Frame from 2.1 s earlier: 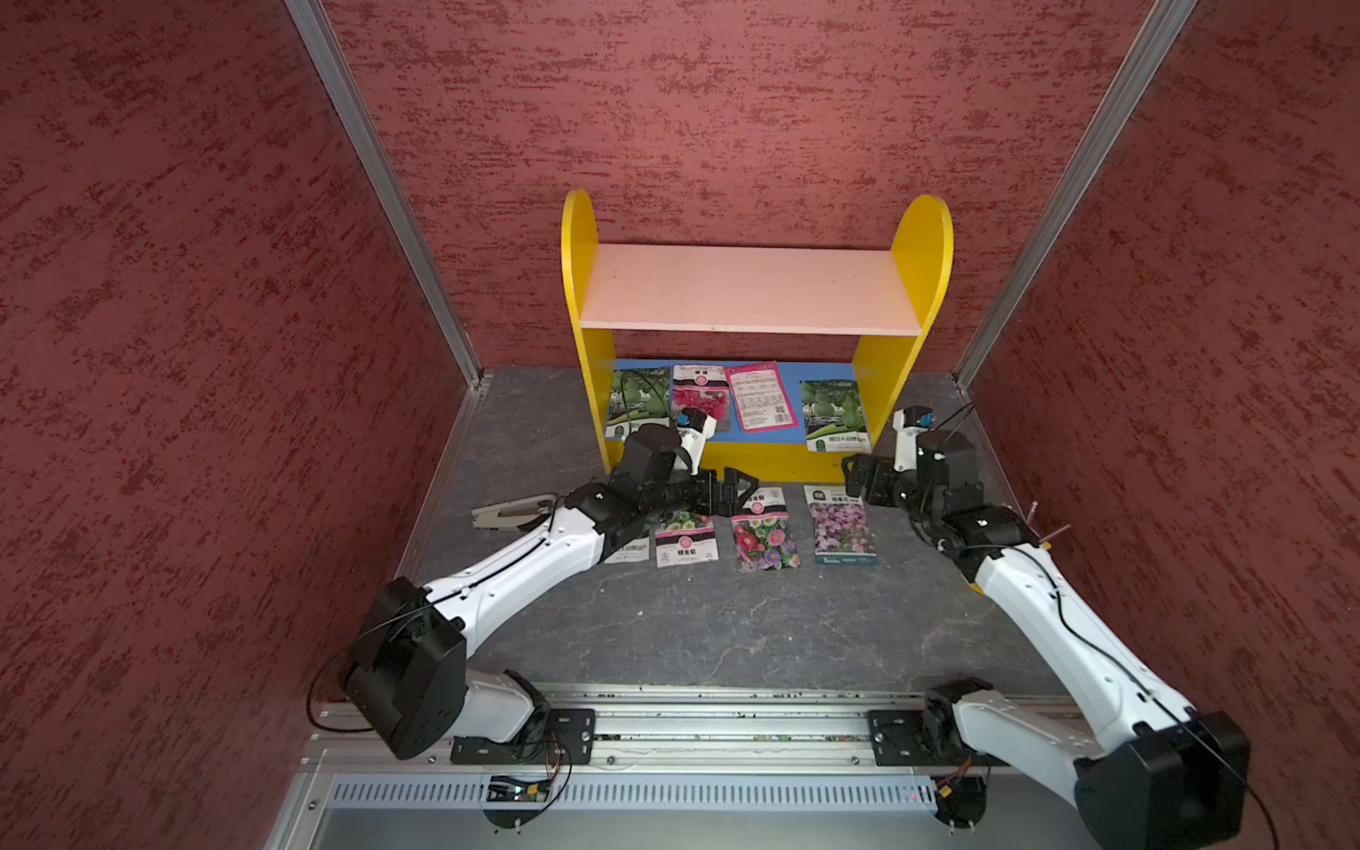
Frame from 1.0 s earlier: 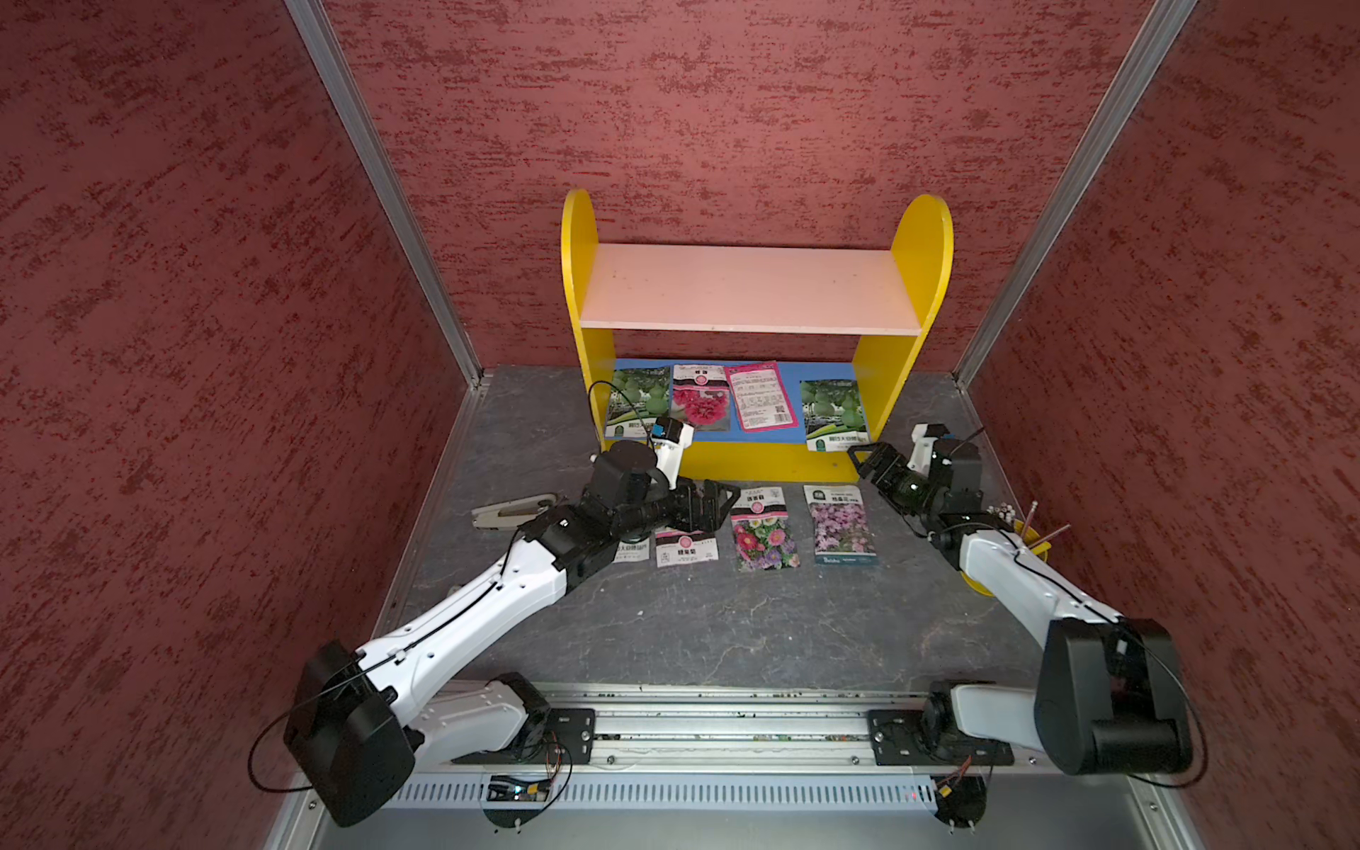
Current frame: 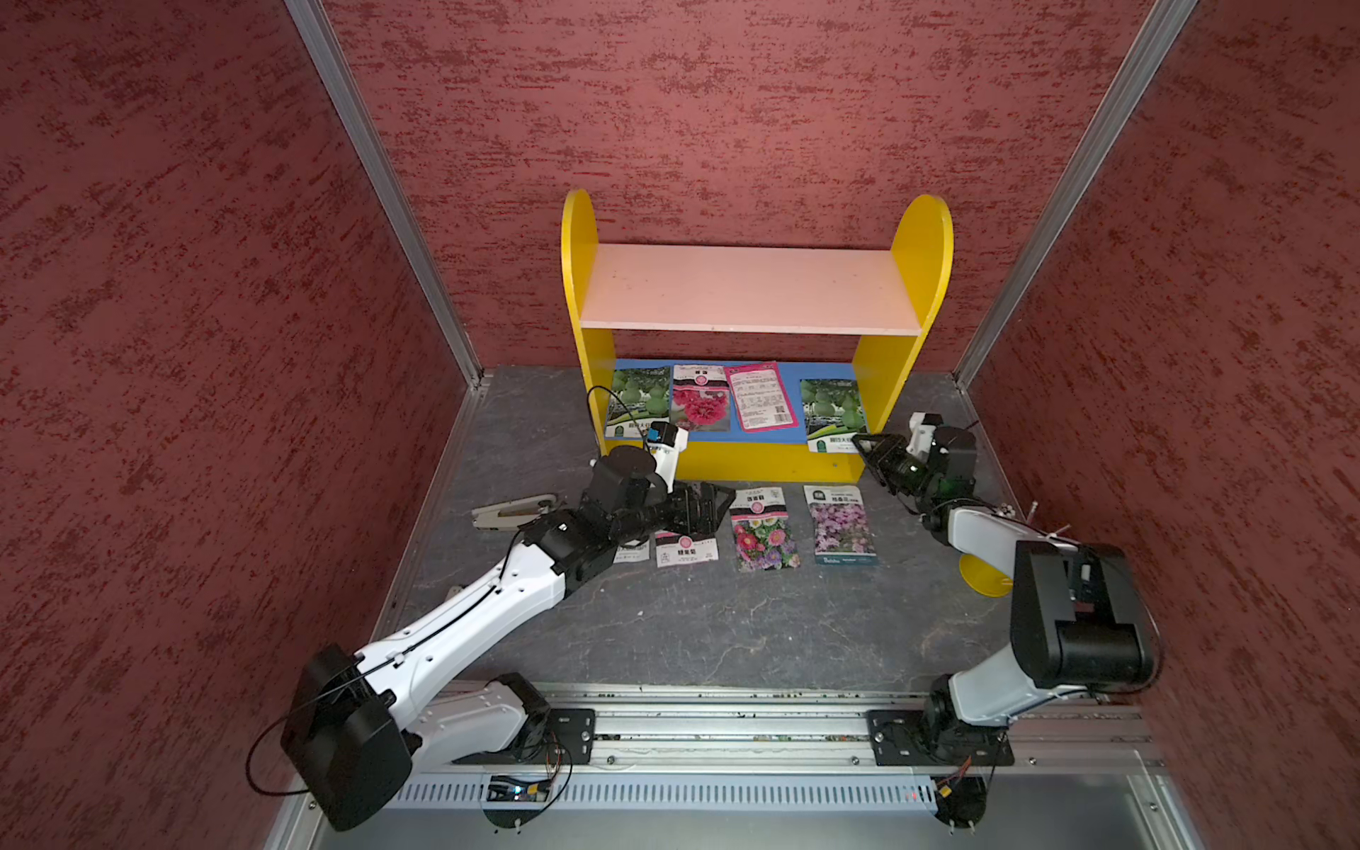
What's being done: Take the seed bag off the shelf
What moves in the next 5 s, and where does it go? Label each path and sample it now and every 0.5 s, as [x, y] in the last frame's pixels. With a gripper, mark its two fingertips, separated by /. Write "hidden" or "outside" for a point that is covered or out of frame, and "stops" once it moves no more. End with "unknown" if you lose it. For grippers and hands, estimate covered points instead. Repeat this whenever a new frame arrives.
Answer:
green vegetable seed bag: [835, 414] [837, 412] [839, 429] [799, 433] [780, 436] [763, 442] [762, 459] [765, 467] [767, 472] [766, 504] [713, 570]
robot's left gripper: [688, 487]/[734, 495] [691, 490]/[736, 496] [718, 485]/[753, 486] [745, 469]/[771, 466] [761, 458]/[766, 456] [754, 456]/[754, 456] [751, 480]/[751, 480] [750, 484]/[751, 484] [749, 481]/[751, 482] [690, 469]/[715, 470] [633, 466]/[667, 464]
robot's right gripper: [856, 436]/[860, 445] [860, 437]/[860, 437] [860, 452]/[860, 453] [827, 459]/[827, 460] [805, 466]/[805, 466] [798, 460]/[803, 463] [788, 464]/[799, 460] [789, 472]/[794, 470] [789, 469]/[789, 469] [780, 505]/[781, 505] [720, 570]/[720, 570]

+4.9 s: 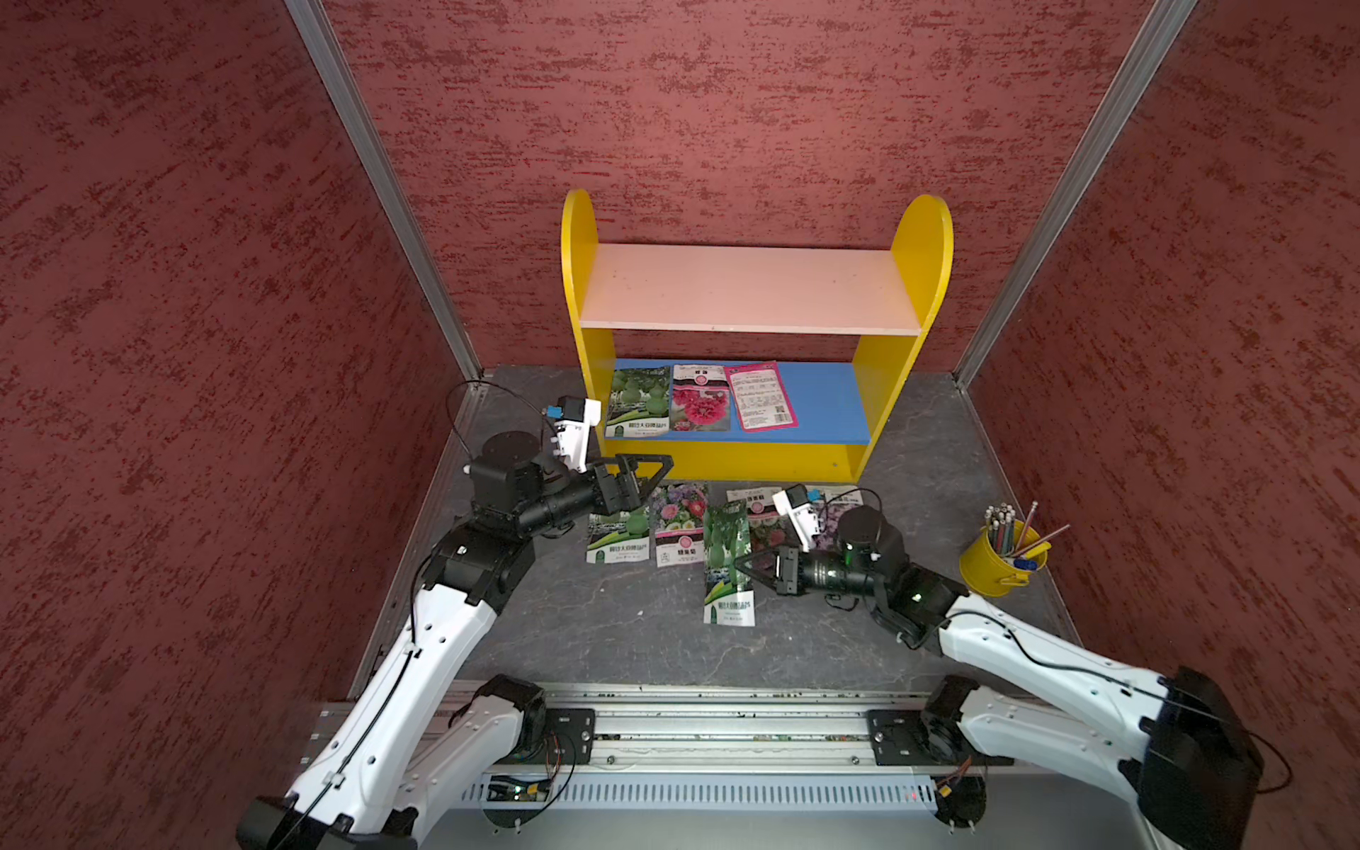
green vegetable seed bag: [729, 565] [651, 588] [615, 614] stops
robot's left gripper: [637, 463]/[670, 462] [620, 474]/[657, 474] [617, 477]/[653, 478] [617, 486]/[653, 487] [616, 488]/[653, 490] [616, 489]/[653, 490] [617, 492]/[653, 493] [617, 492]/[653, 493] [621, 489]/[657, 489] [630, 487]/[665, 486] [656, 492]/[693, 494]
robot's right gripper: [735, 565]/[735, 565] [657, 589]/[658, 589] [623, 611]/[623, 611] [629, 619]/[629, 619] [632, 623]/[633, 623] [636, 620]/[636, 620] [631, 618]/[638, 620] [640, 614]/[653, 617] [636, 617]/[654, 614] [670, 538]/[701, 518] [720, 452]/[760, 434]

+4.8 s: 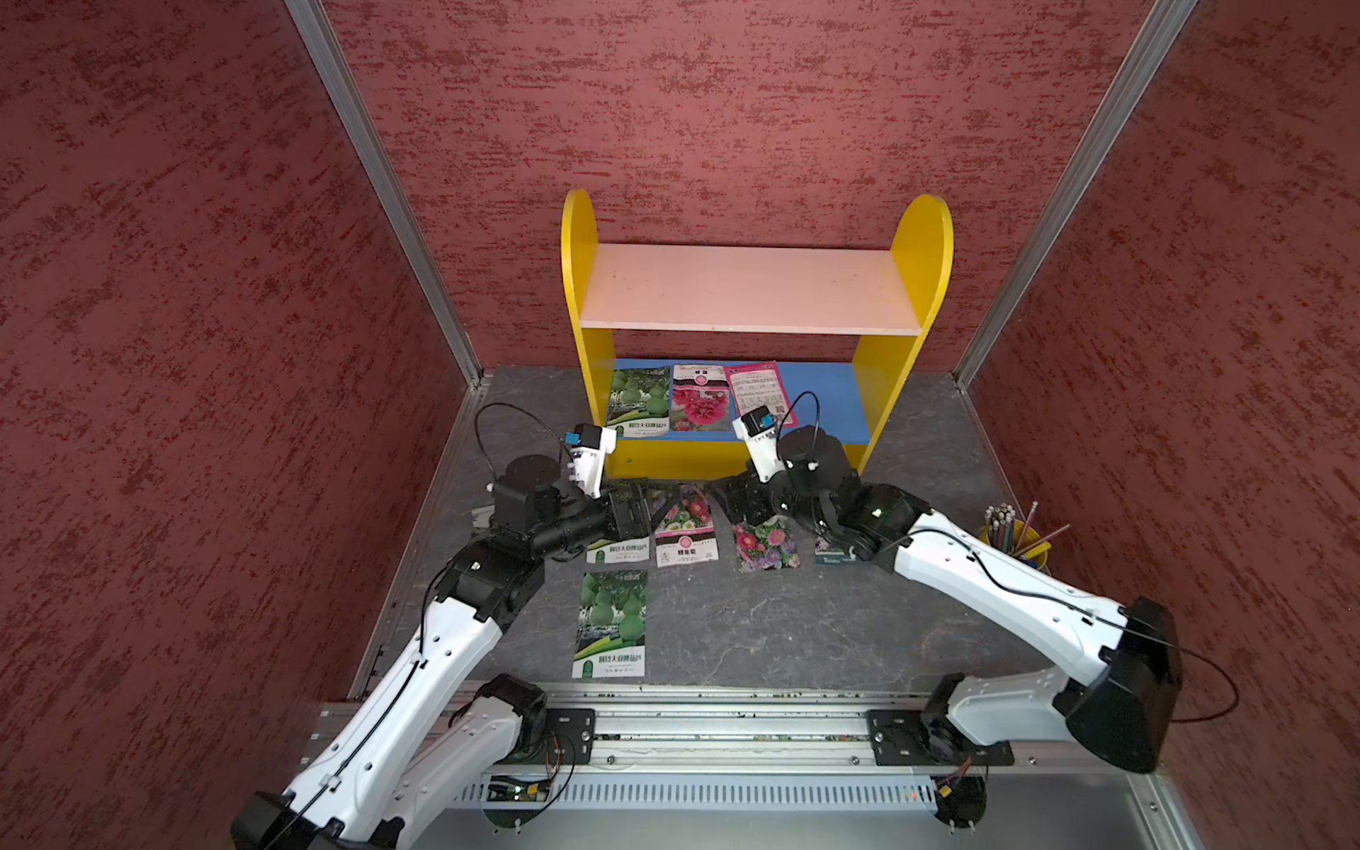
pink-bordered seed bag with white label: [761, 397] [761, 397] [761, 397] [762, 397] [770, 408] [778, 417] stops
robot's left gripper: [645, 492]/[680, 492] [666, 489]/[703, 490] [668, 487]/[706, 488] [667, 486]/[705, 488] [664, 487]/[702, 489] [665, 489]/[703, 491] [666, 490]/[704, 491] [668, 491]/[706, 492] stops
robot's right gripper: [709, 485]/[747, 466] [728, 422]/[772, 406] [723, 392]/[766, 379] [736, 392]/[779, 381] [749, 410]/[788, 401] [763, 420]/[804, 415] [788, 413]/[834, 409] [812, 471]/[852, 477] [805, 451]/[821, 469] [800, 439]/[805, 453] [803, 440]/[803, 441]

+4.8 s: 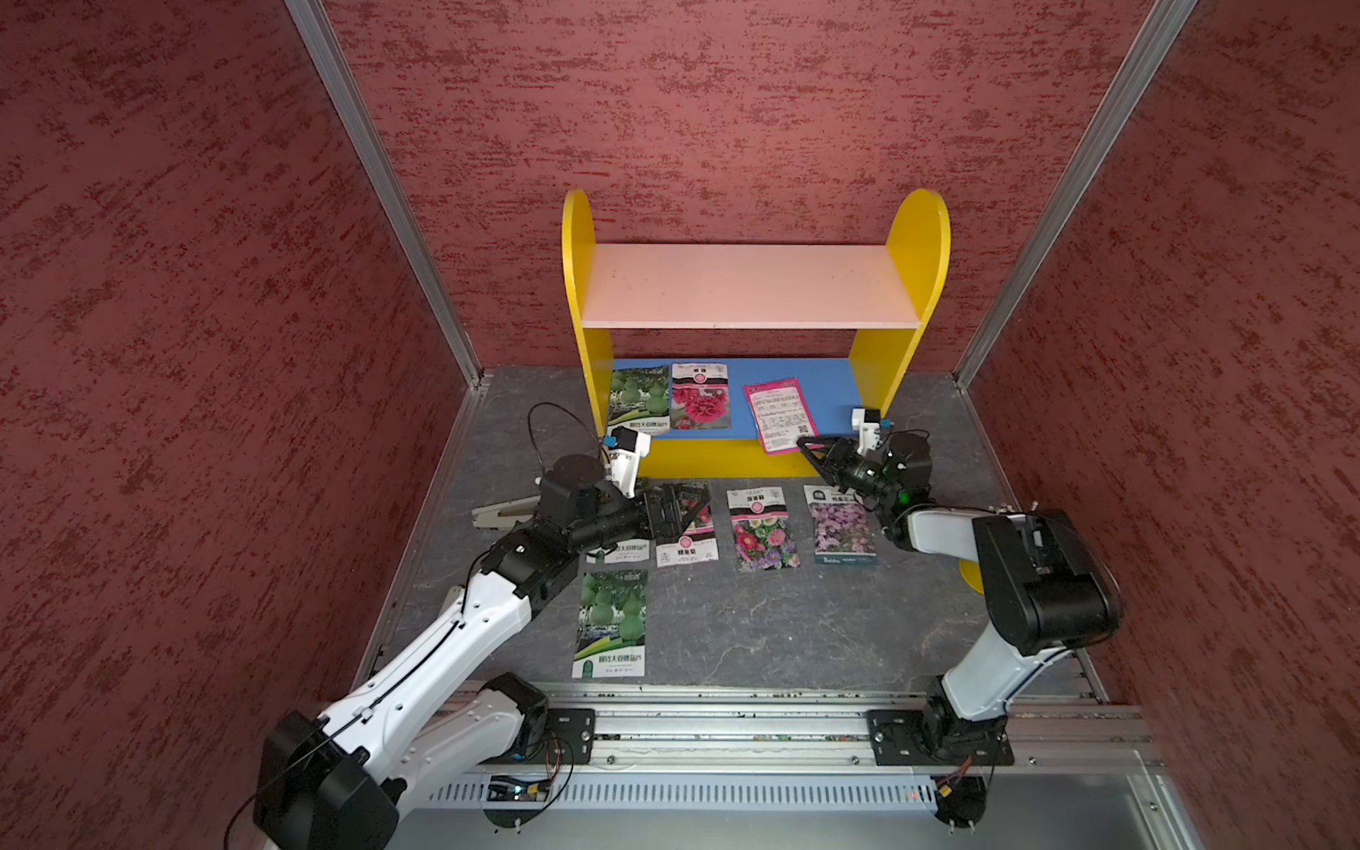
pink-bordered seed bag with white label: [780, 416] [781, 418] [783, 420] [778, 431] [768, 432] [757, 437] [752, 463] [752, 464] [753, 466] [754, 478] [736, 558]
robot's left gripper: [672, 496]/[709, 496] [693, 494]/[725, 494] [732, 472]/[758, 469] [757, 435]/[770, 432] [763, 432]/[763, 432] [746, 431]/[746, 431] [744, 459]/[744, 459] [744, 459]/[745, 459] [743, 457]/[745, 457] [696, 440]/[715, 440] [650, 447]/[681, 446]
robot's right gripper: [802, 438]/[804, 444] [807, 440]/[807, 440] [821, 445]/[821, 445] [802, 470]/[802, 470] [797, 478]/[798, 480] [793, 465]/[804, 463] [780, 466]/[782, 464] [780, 465]/[780, 465] [777, 463]/[777, 463] [779, 472]/[779, 472] [752, 559]/[752, 559]

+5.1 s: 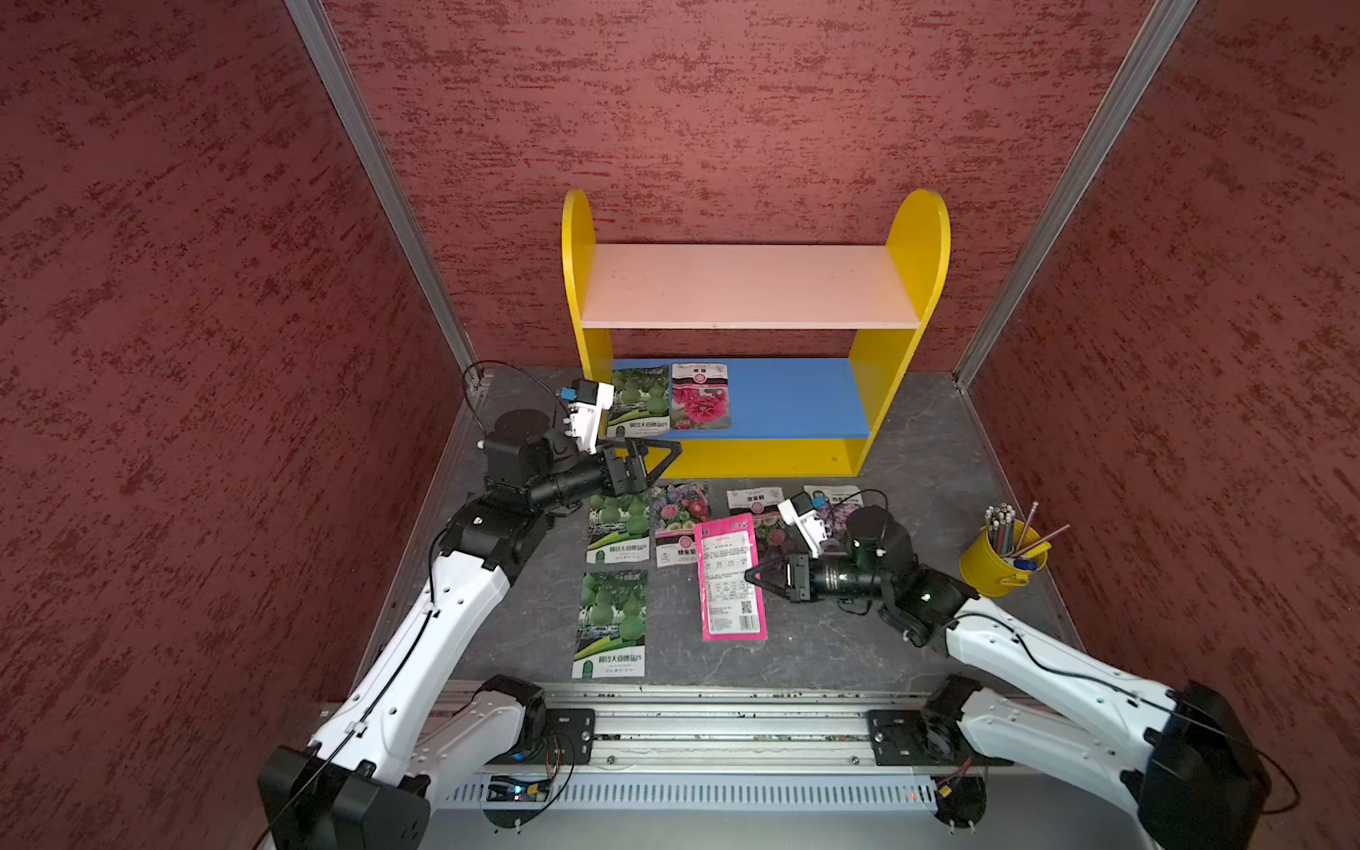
pink-bordered seed bag with white label: [731, 578] [712, 597] [692, 617] stops
robot's left gripper: [647, 448]/[678, 448] [640, 461]/[673, 460] [640, 470]/[673, 469] [640, 470]/[673, 469] [640, 471]/[673, 469] [662, 464]/[701, 462] [687, 431]/[735, 434] [700, 394]/[749, 399] [690, 377]/[739, 382] [685, 382]/[733, 386] [696, 394]/[744, 397]
robot's right gripper: [745, 578]/[745, 578] [723, 610]/[723, 610] [713, 621]/[713, 621] [704, 616]/[706, 617] [717, 618]/[733, 622] [705, 565]/[737, 558] [748, 546]/[782, 534] [762, 549]/[798, 540] stops

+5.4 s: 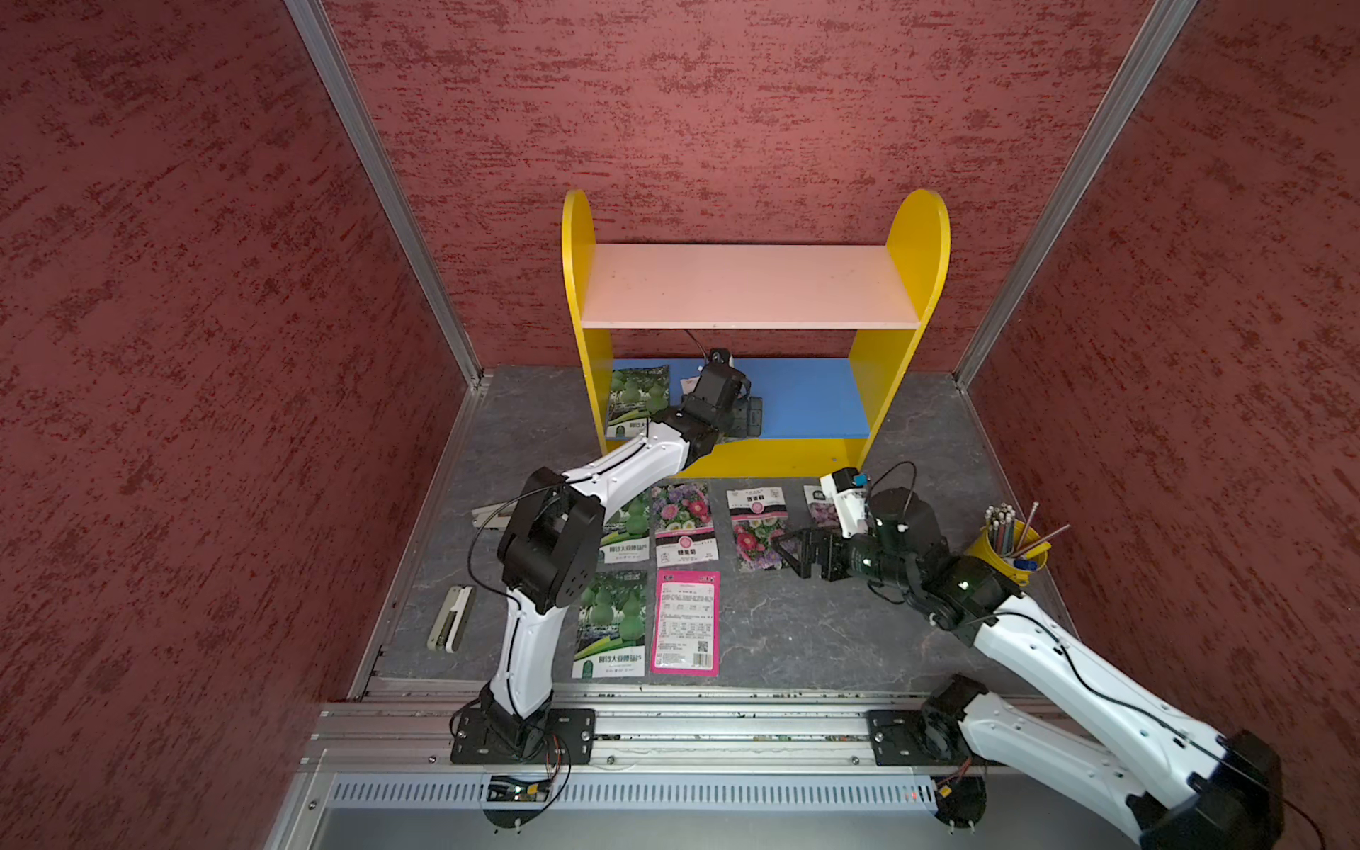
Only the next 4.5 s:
robot's left gripper: [708, 407]/[756, 409] [706, 412]/[754, 414] [708, 405]/[757, 407] [686, 435]/[736, 439] [642, 465]/[688, 460] [647, 473]/[687, 463] [652, 475]/[688, 463] [676, 478]/[696, 460] [702, 447]/[710, 434] [712, 438]/[712, 438]
robot's right gripper: [772, 543]/[810, 538] [775, 537]/[812, 534] [771, 491]/[800, 505] [766, 457]/[785, 477] [748, 424]/[758, 440] [743, 425]/[749, 437] [743, 431]/[744, 431] [759, 441]/[759, 441] stops

